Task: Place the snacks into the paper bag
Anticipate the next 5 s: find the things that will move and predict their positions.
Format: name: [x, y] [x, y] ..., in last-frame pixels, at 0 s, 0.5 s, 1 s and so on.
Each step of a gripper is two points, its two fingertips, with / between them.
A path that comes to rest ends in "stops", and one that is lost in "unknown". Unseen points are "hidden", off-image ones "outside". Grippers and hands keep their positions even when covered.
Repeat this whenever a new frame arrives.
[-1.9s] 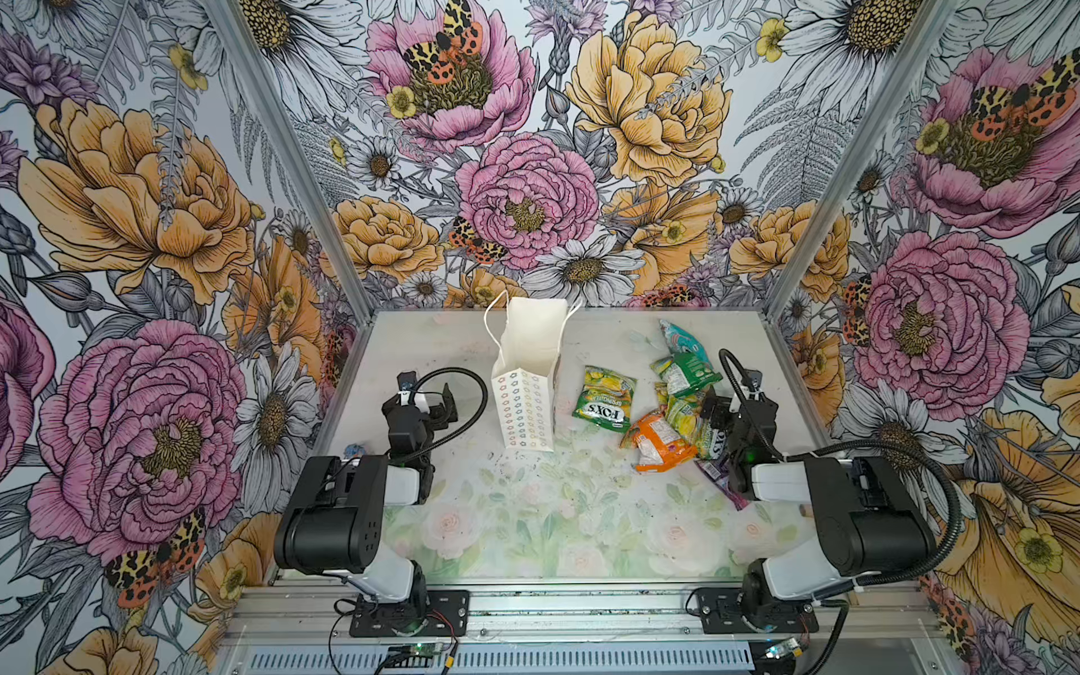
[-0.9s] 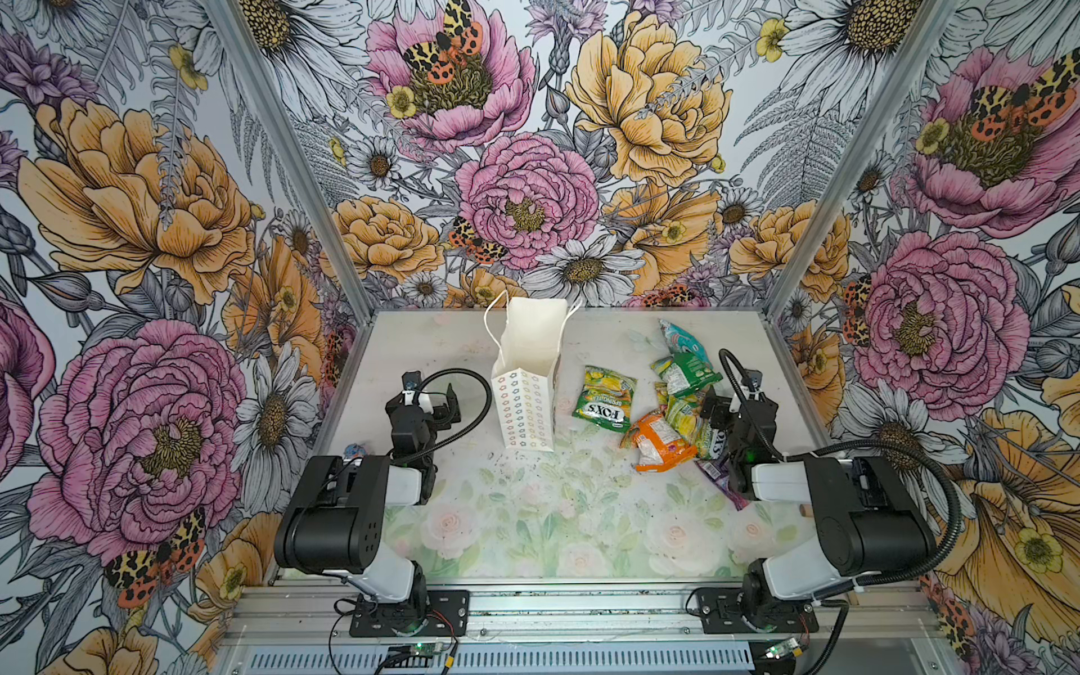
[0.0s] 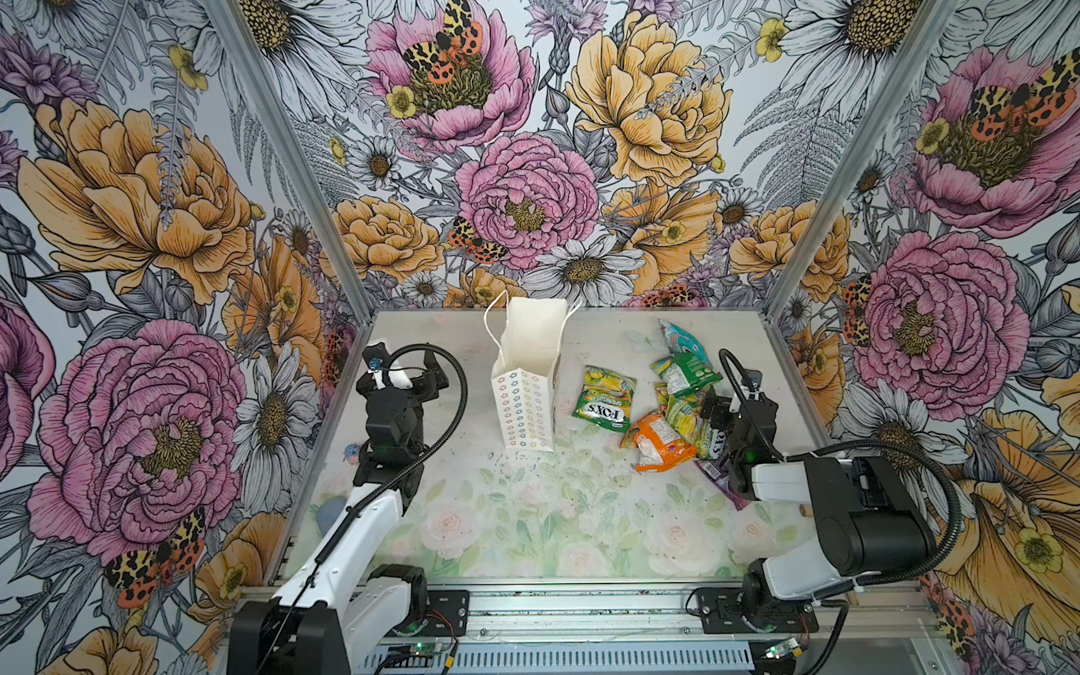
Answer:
left gripper: [371, 359]/[429, 349] [373, 349]/[430, 339] [415, 353]/[461, 336] [465, 351]/[496, 342] [493, 351]/[516, 342] [501, 351]/[520, 343] [501, 349]/[508, 343] stops
right gripper: [704, 408]/[739, 391] [705, 408]/[739, 390] [719, 358]/[726, 326] [713, 363]/[708, 332] [709, 369]/[699, 338] [707, 373]/[697, 344] stops

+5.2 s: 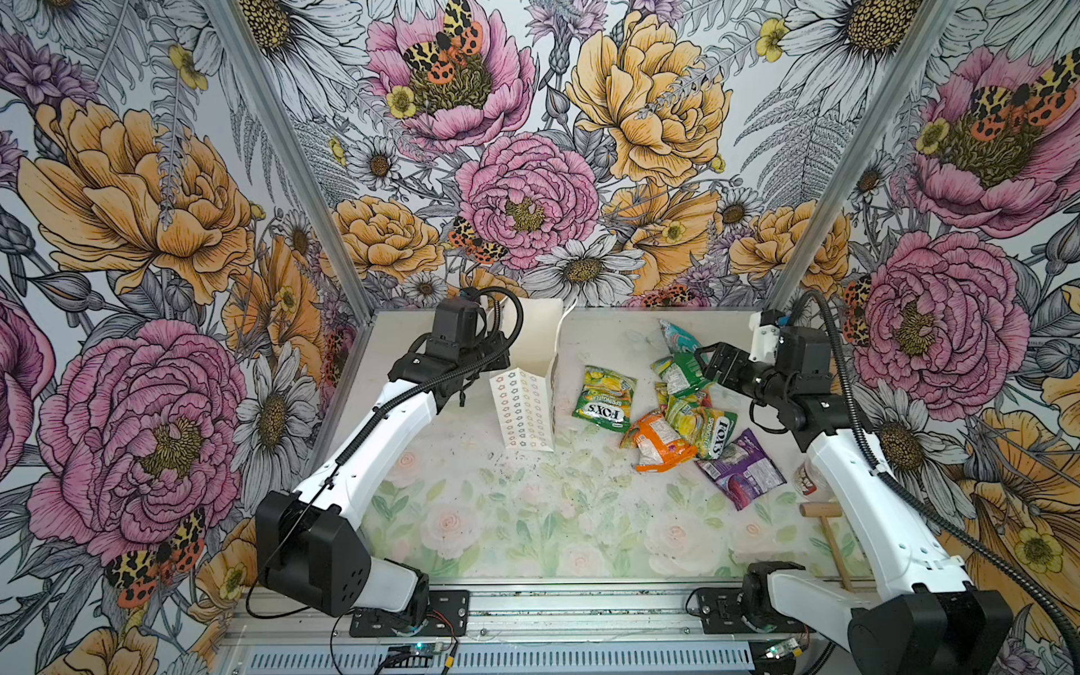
right gripper: [705, 378]/[695, 349] [704, 380]/[694, 351] [704, 380]/[694, 351] [694, 381]/[684, 353] [664, 393]/[657, 368] [646, 418]/[652, 393] [637, 441]/[637, 414] [635, 449]/[629, 424] [638, 448]/[632, 427] [642, 447]/[636, 431] [644, 425]/[640, 411]

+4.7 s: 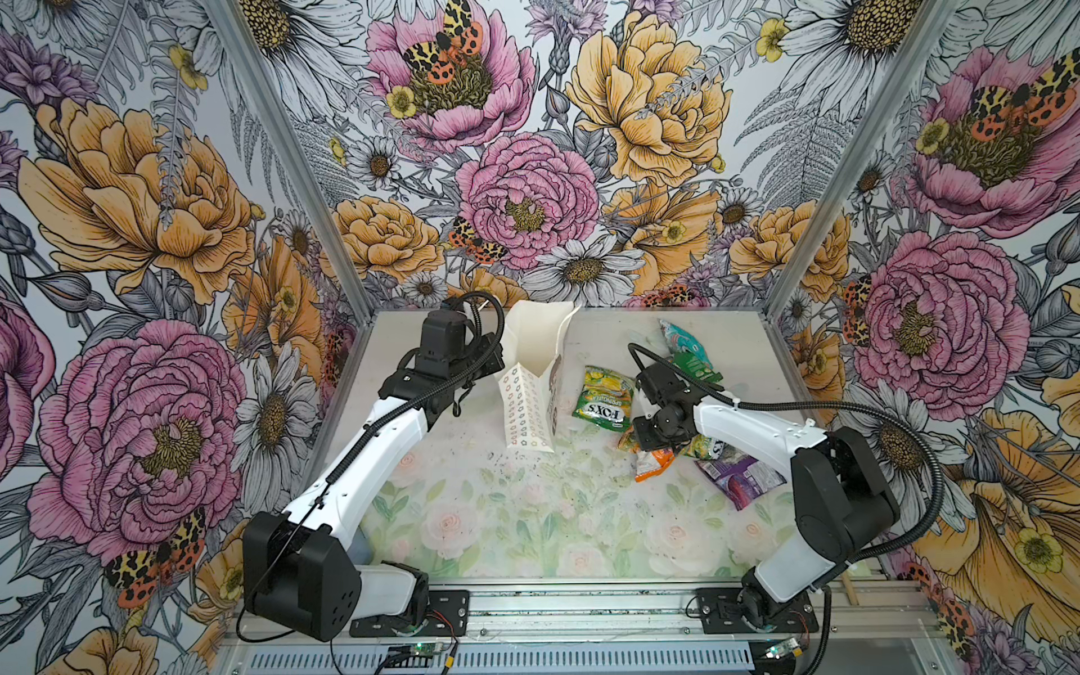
orange snack packet: [651, 447] [647, 409] [641, 325] [601, 260] [548, 251] [548, 292] [552, 304] [558, 320] [557, 324] [556, 328] [554, 332]
right gripper: [643, 447]/[638, 432] [645, 410]/[641, 397] [642, 328]/[640, 317] [602, 261]/[600, 252] [547, 248]/[547, 241] [545, 292]/[545, 285] [550, 304]/[550, 297] [555, 317]/[555, 310] [553, 321]/[553, 315] [551, 326]/[551, 319] [548, 330]/[548, 323]

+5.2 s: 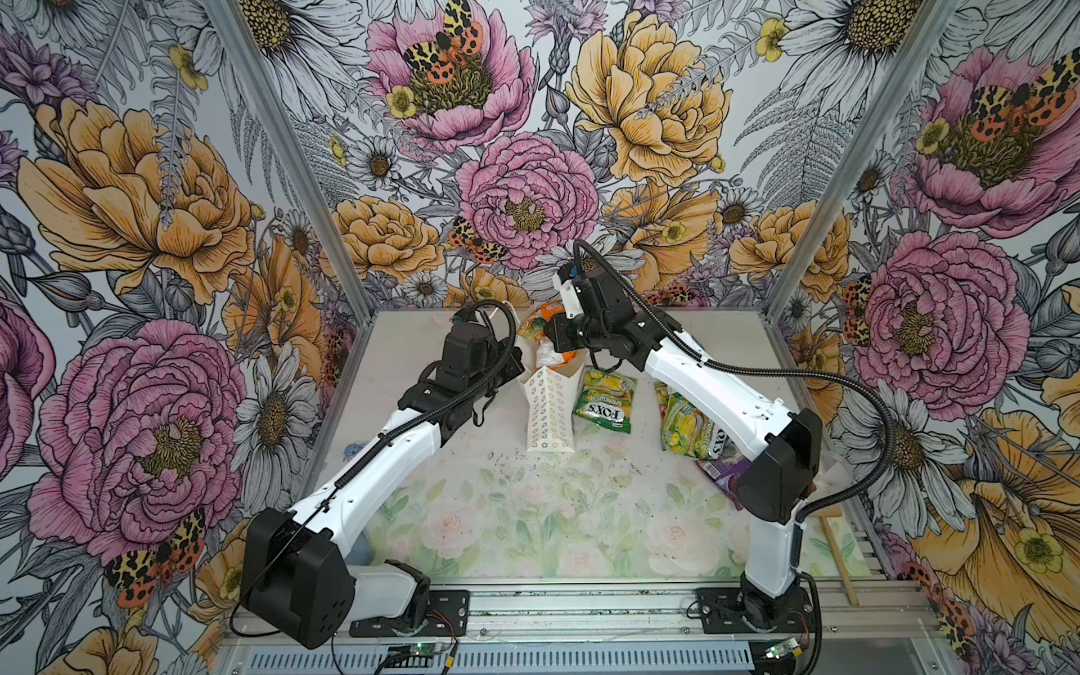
right gripper: [547, 331]/[547, 324] [548, 337]/[548, 331] [550, 339]/[550, 331] [550, 341]/[550, 327] [555, 338]/[547, 317] [562, 334]/[550, 307] [630, 349]/[623, 318] [645, 365]/[643, 335] [625, 383]/[630, 355] [612, 392]/[618, 366] [605, 389]/[610, 365]

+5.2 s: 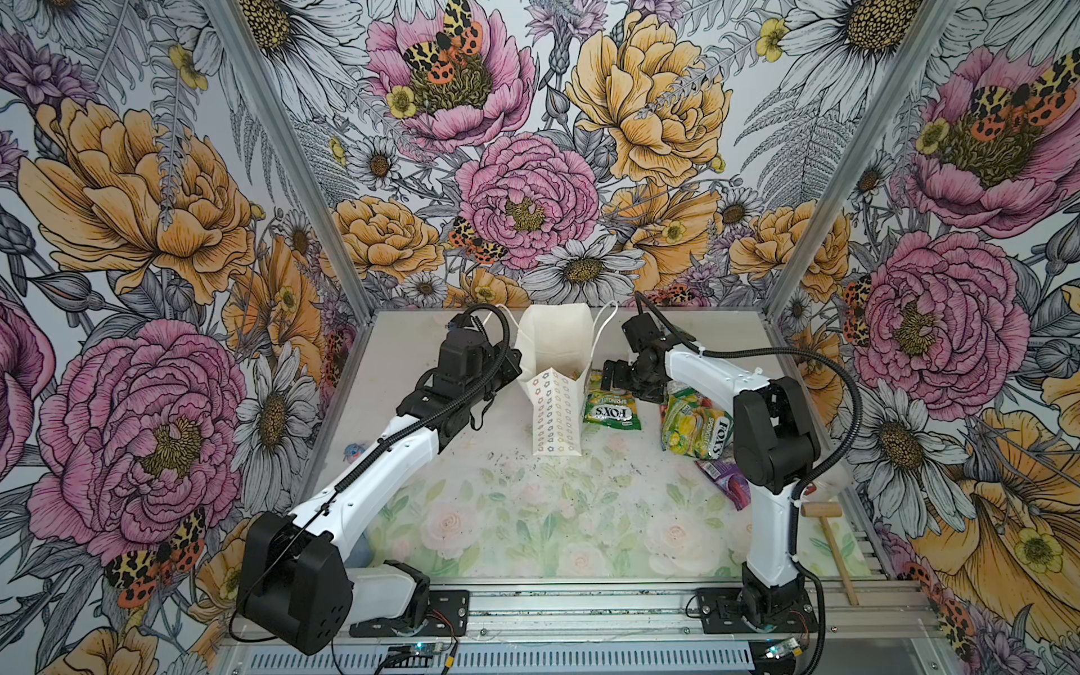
green and yellow Fox's packet: [611, 398] [611, 398] [613, 397] [613, 391] [616, 393] [626, 370] [646, 332] [663, 295] [663, 273] [642, 258] [621, 250]
right gripper: [602, 388]/[607, 364] [601, 397]/[604, 371] [607, 397]/[611, 373] [613, 390]/[614, 375] [616, 390]/[618, 376] [628, 368]/[631, 354] [650, 336]/[653, 324] [668, 304]/[672, 294] [665, 287]/[668, 275] [643, 270]/[647, 260] [623, 260]/[626, 250]

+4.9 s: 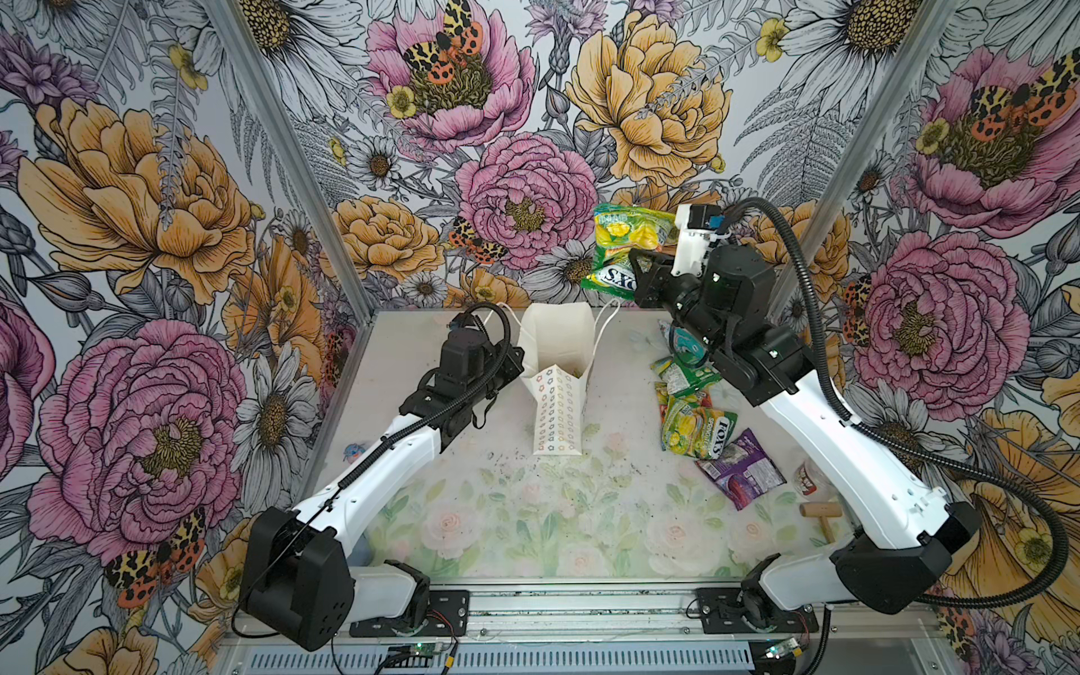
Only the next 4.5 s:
green and yellow Fox's packet: [629, 251] [586, 250] [556, 265] [558, 270] [557, 284] [557, 295] [559, 306] [559, 318] [560, 325] [558, 330]
right gripper: [631, 262]/[634, 251] [590, 259]/[593, 250] [561, 274]/[565, 265] [565, 278]/[568, 270] [564, 293]/[567, 284] [564, 304]/[567, 296] [564, 314]/[567, 306] [564, 326]/[568, 317] [564, 331]/[568, 322] [563, 335]/[566, 325]

